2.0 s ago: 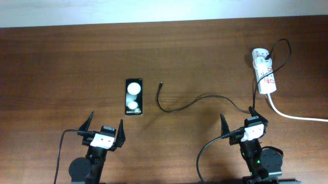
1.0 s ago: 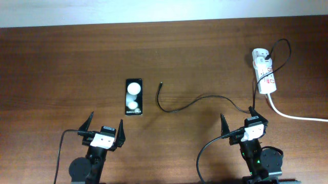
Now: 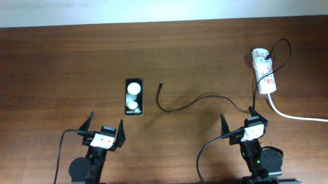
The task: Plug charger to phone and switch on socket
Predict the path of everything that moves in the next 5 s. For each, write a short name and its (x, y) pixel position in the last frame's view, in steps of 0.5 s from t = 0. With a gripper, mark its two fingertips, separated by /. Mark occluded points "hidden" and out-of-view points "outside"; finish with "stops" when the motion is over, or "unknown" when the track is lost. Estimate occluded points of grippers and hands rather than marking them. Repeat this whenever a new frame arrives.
robot's left gripper: (93, 113)/(121, 120) (93, 113)/(121, 120) (95, 109)/(123, 117) (106, 85)/(131, 97) (115, 84)/(138, 97) (102, 89)/(127, 95) (101, 85)/(126, 87) (104, 86)/(130, 88) (106, 90)/(131, 92) (116, 90)/(140, 94) (116, 87)/(140, 91)

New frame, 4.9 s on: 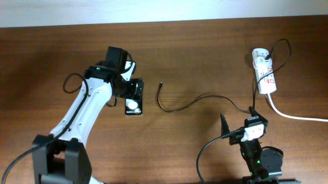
robot's left gripper: (116, 90)/(140, 94) (122, 90)/(144, 94) (123, 90)/(145, 94) (125, 90)/(147, 95) (125, 86)/(147, 91) (124, 88)/(147, 91) (123, 89)/(146, 89) (122, 96)/(144, 97) (122, 101)/(144, 101) (125, 102)/(146, 101) (127, 99)/(147, 98)

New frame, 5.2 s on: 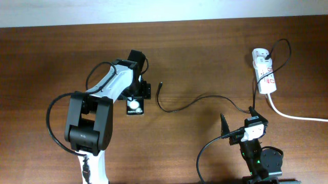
black smartphone: (135, 97) (136, 97) (136, 94) (136, 90) (137, 86) (137, 85) (137, 77) (141, 77) (144, 77) (147, 78) (148, 77)
robot's left gripper: (127, 99)/(146, 99) (128, 99)/(145, 99) (129, 97)/(145, 96) (129, 94)/(145, 93) (129, 88)/(146, 87) (130, 87)/(146, 86) (130, 80)/(147, 79) (137, 80)/(153, 76) (141, 81)/(157, 76) (142, 79)/(157, 71) (144, 81)/(159, 73)

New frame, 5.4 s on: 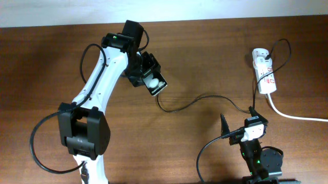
black smartphone: (148, 77) (149, 79) (149, 82) (149, 84) (147, 81) (148, 80) (147, 77) (148, 75) (146, 73) (145, 72) (144, 71)
robot's left gripper: (145, 83)/(159, 71) (146, 87)/(157, 72) (147, 94)/(155, 78) (147, 94)/(155, 78) (145, 91)/(151, 74) (150, 91)/(155, 74) (147, 86)/(152, 68) (149, 84)/(154, 66) (143, 82)/(146, 63) stops
robot's right gripper: (222, 114)/(249, 107) (222, 114)/(249, 107) (222, 114)/(249, 107) (222, 114)/(249, 107) (222, 114)/(249, 107) (222, 114)/(249, 107) (222, 114)/(249, 107) (222, 114)/(249, 107) (222, 114)/(249, 107) (222, 114)/(248, 108) (218, 116)/(242, 109)

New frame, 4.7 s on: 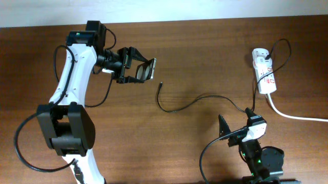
black smartphone: (144, 71) (144, 71) (144, 71) (144, 71) (144, 71) (143, 72) (143, 74) (145, 78) (147, 81) (150, 82) (154, 83)
robot's left gripper: (144, 81)/(147, 62) (144, 81)/(147, 62) (144, 81)/(147, 62) (144, 81)/(147, 62) (144, 81)/(147, 62) (143, 81)/(147, 62) (141, 82)/(145, 64) (145, 88)/(151, 70) (146, 90)/(153, 74) (148, 91)/(157, 74) (150, 92)/(159, 75)
robot's right gripper: (220, 115)/(246, 109) (217, 116)/(242, 109) (216, 117)/(239, 110) (216, 116)/(240, 108) (223, 106)/(246, 105) (214, 100)/(228, 100) (214, 99)/(227, 100) (213, 98)/(227, 102) (214, 99)/(226, 102) (199, 95)/(211, 98) (173, 89)/(185, 92)

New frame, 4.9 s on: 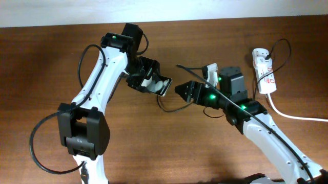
black smartphone: (152, 82) (163, 88) (165, 89) (165, 90) (164, 95) (189, 87) (230, 79) (230, 53) (199, 47) (197, 40) (197, 32)
robot's left gripper: (150, 92)/(159, 75) (159, 95)/(169, 79) (161, 96)/(171, 80) (161, 96)/(171, 80) (166, 85)/(166, 85) (159, 84)/(165, 78) (175, 67)/(186, 62) (186, 60)/(197, 53) (188, 54)/(199, 44) (190, 41)/(196, 32) (196, 27)/(199, 21)
robot's right gripper: (177, 89)/(189, 93) (171, 89)/(183, 92) (165, 91)/(174, 93) (167, 89)/(171, 91) (167, 90)/(167, 90) (196, 84)/(196, 84) (240, 80)/(240, 80) (237, 54)/(237, 54) (203, 47)/(203, 47) (200, 44)/(200, 44) (201, 39)/(201, 39)

